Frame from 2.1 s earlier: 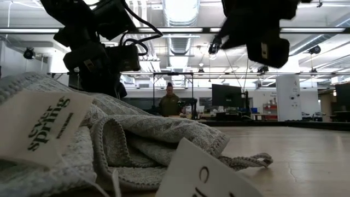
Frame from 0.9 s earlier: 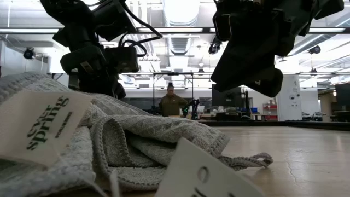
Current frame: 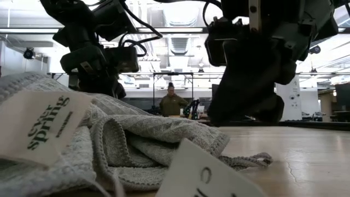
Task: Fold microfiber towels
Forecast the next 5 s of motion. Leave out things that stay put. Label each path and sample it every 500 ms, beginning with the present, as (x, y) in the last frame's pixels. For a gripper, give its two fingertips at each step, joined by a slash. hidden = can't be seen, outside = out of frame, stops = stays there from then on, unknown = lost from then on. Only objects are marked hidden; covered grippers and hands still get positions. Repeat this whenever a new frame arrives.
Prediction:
grey microfiber towel: (98, 140) (98, 140) (94, 141) (94, 142) (90, 142) (101, 138) (111, 134) (137, 123) (184, 101) (178, 78) (173, 68)
robot's left gripper: (117, 122)/(117, 122) (117, 122)/(117, 122) (120, 118)/(120, 118) (120, 118)/(120, 118) (118, 119)/(118, 119) (116, 120)/(116, 120) (121, 91)/(121, 91) (109, 75)/(109, 75) (116, 48)/(116, 48) (112, 16)/(112, 16) (106, 10)/(106, 10)
robot's right gripper: (211, 117)/(213, 123) (211, 124)/(213, 131) (195, 151)/(198, 157) (201, 154)/(201, 154) (202, 128)/(202, 128) (215, 77)/(215, 77) (226, 80)/(226, 80) (230, 54)/(230, 54) (233, 29)/(233, 29) (238, 9)/(238, 9) outside

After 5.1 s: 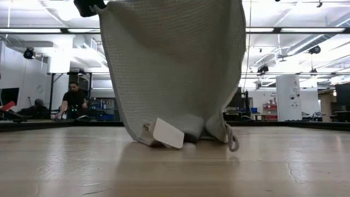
grey microfiber towel: (172, 67) (124, 73) (89, 77) (73, 79) (80, 79) (85, 79) (85, 79) (91, 77) (102, 74) (112, 72) (117, 71)
robot's left gripper: (104, 8)/(104, 8) outside outside outside outside outside outside outside outside outside outside
robot's right gripper: outside outside outside outside outside (198, 27)/(198, 31) (166, 44)/(167, 46) (157, 18)/(158, 20) (165, 9)/(166, 11) (164, 13)/(165, 15) (164, 14)/(164, 16)

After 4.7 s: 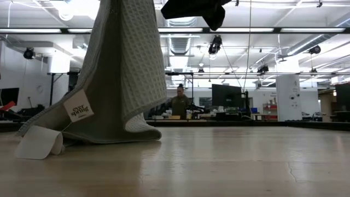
grey microfiber towel: (116, 71) (117, 72) (117, 72) (117, 72) (113, 69) (100, 60) (102, 61) (104, 62) (106, 63) stops
robot's right gripper: (164, 13)/(165, 15) (164, 15)/(164, 17) (162, 11)/(166, 20) (170, 27)/(174, 37) (177, 45)/(178, 54) (182, 52)/(183, 60) (175, 32)/(175, 42) (157, 28)/(157, 38) (150, 43)/(152, 58) (156, 51)/(160, 72) (148, 33)/(151, 58)

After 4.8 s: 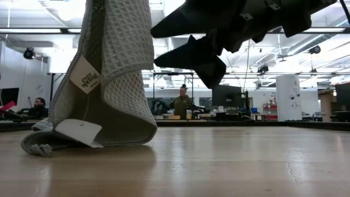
grey microfiber towel: (107, 63) (107, 64) (105, 64) (102, 63) (103, 63) (110, 66) (116, 69) (133, 62) (151, 53) (169, 47) (178, 49)
robot's right gripper: (153, 35)/(155, 60) (145, 42)/(149, 63) (146, 33)/(148, 57) (137, 20)/(139, 41) (139, 31)/(139, 35) (144, 44)/(144, 44) (154, 55)/(154, 55) (185, 38)/(185, 38) (207, 4)/(207, 4) outside outside

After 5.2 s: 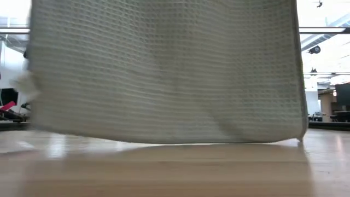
grey microfiber towel: (167, 47) (234, 52) (332, 74) (316, 68) (299, 61) (289, 62) (281, 64) (270, 67) (257, 68) (255, 66) (240, 50)
robot's left gripper: outside outside outside outside (116, 9)/outside (135, 38)/(127, 13) (174, 19)/outside (179, 29)/(175, 14) (172, 21)/(166, 3) (172, 10)/outside (175, 10)/outside

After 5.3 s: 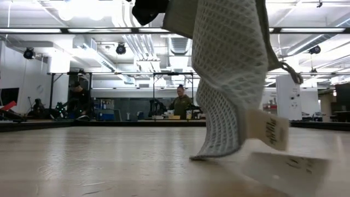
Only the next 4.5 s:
grey microfiber towel: (230, 38) (232, 32) (243, 26) (252, 26) (247, 29) (250, 38) (239, 48) (175, 51) (159, 43) (143, 36)
robot's left gripper: (175, 11)/outside (174, 13)/outside (177, 12)/outside (183, 3)/outside (183, 4)/outside (173, 8)/(173, 7) outside outside outside outside

